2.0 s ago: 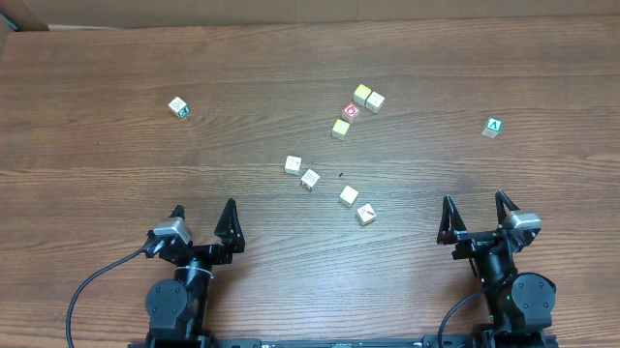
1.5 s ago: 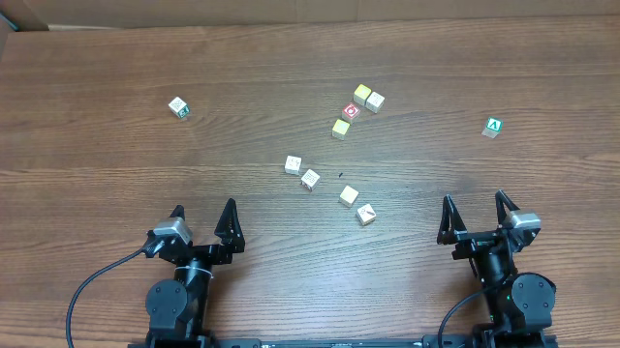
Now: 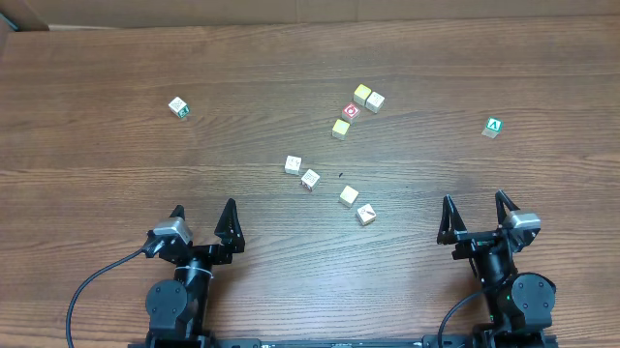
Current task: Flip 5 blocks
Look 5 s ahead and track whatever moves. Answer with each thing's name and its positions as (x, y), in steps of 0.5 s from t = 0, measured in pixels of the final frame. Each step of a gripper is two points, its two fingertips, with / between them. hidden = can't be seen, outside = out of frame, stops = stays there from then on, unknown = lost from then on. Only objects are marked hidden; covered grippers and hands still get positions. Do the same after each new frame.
robot's left gripper: (180, 208)/(223, 201) (180, 208)/(223, 201) (180, 208)/(223, 201) (180, 208)/(223, 201) (180, 208)/(223, 201) (180, 208)/(223, 201) (180, 208)/(223, 201) (185, 207)/(228, 203) (189, 199)/(234, 192) (196, 174)/(243, 160) (208, 177)/(252, 163)
robot's right gripper: (447, 197)/(495, 193) (447, 197)/(495, 193) (447, 197)/(495, 193) (447, 197)/(495, 193) (447, 197)/(495, 193) (444, 199)/(493, 196) (430, 204)/(477, 212) (413, 217)/(456, 230) (412, 214)/(454, 227) (412, 209)/(453, 221) (356, 217)/(400, 210)

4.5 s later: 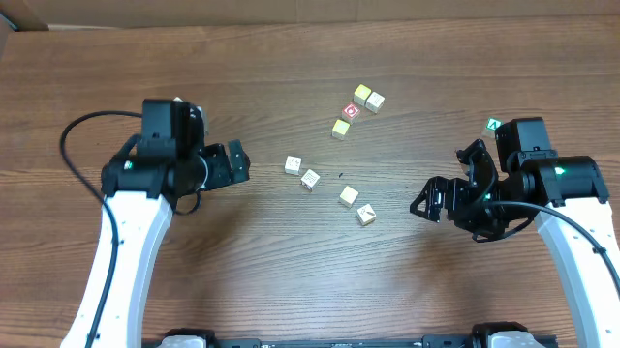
wooden block with hammer picture: (366, 215) hidden (366, 215) hidden hidden hidden hidden hidden hidden hidden (388, 279)
robot's left gripper: (196, 174)/(243, 160) (208, 177)/(252, 163) stops
robot's right gripper: (412, 209)/(453, 221) (356, 217)/(400, 210) (356, 205)/(388, 198) (361, 214)/(390, 205) (357, 223)/(384, 213) (354, 223)/(376, 216) (359, 218)/(369, 216) (376, 232)/(388, 231) (381, 268)/(393, 268) (378, 276)/(398, 278) (348, 241)/(386, 241)

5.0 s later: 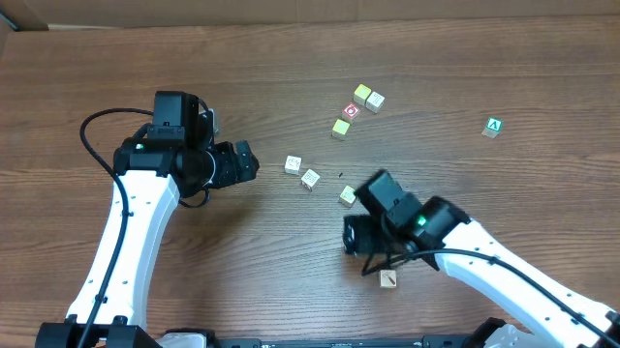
robot's left gripper: (209, 178)/(252, 165) (231, 176)/(269, 173) (305, 192)/(338, 205) (336, 191)/(359, 206) (342, 195)/(354, 203) (343, 187)/(348, 190) (327, 234)/(333, 236) (358, 284)/(364, 285) (360, 284)/(366, 285) (363, 284)/(369, 284) (358, 283)/(375, 284)
robot's right gripper: (345, 235)/(384, 236) (364, 203)/(401, 216) (401, 165)/(445, 182) (403, 172)/(448, 188) (404, 174)/(446, 188) (404, 174)/(446, 189) (404, 174)/(446, 189) (404, 175)/(447, 190) (405, 179)/(448, 193) stops

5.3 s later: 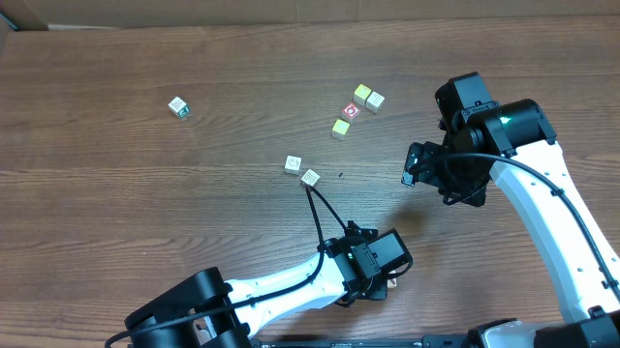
robot's left gripper: (359, 283)/(375, 284) (360, 281)/(376, 282) (349, 270)/(375, 272) (285, 192)/(313, 194) (303, 171)/(324, 180) (307, 177)/(321, 184) (308, 171)/(313, 173) (305, 200)/(310, 201) (338, 274)/(342, 275) (343, 277)/(347, 278) (338, 277)/(353, 280)

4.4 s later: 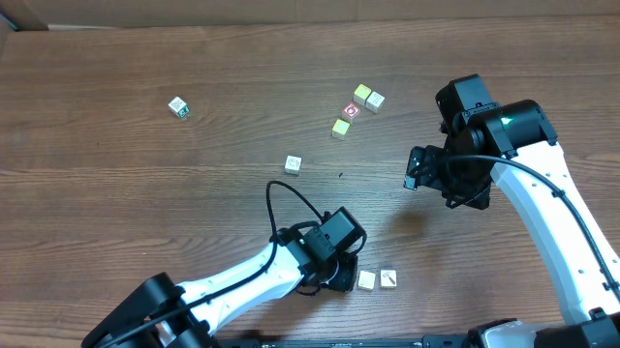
robot's left gripper: (342, 277)/(347, 277) (337, 278)/(352, 280) (334, 275)/(354, 278) (312, 207)/(340, 213) (292, 157)/(313, 162) (282, 162)/(302, 166) (286, 162)/(302, 164) (291, 164)/(299, 165) (292, 166)/(296, 166) (289, 157)/(292, 158) (308, 250)/(311, 250)

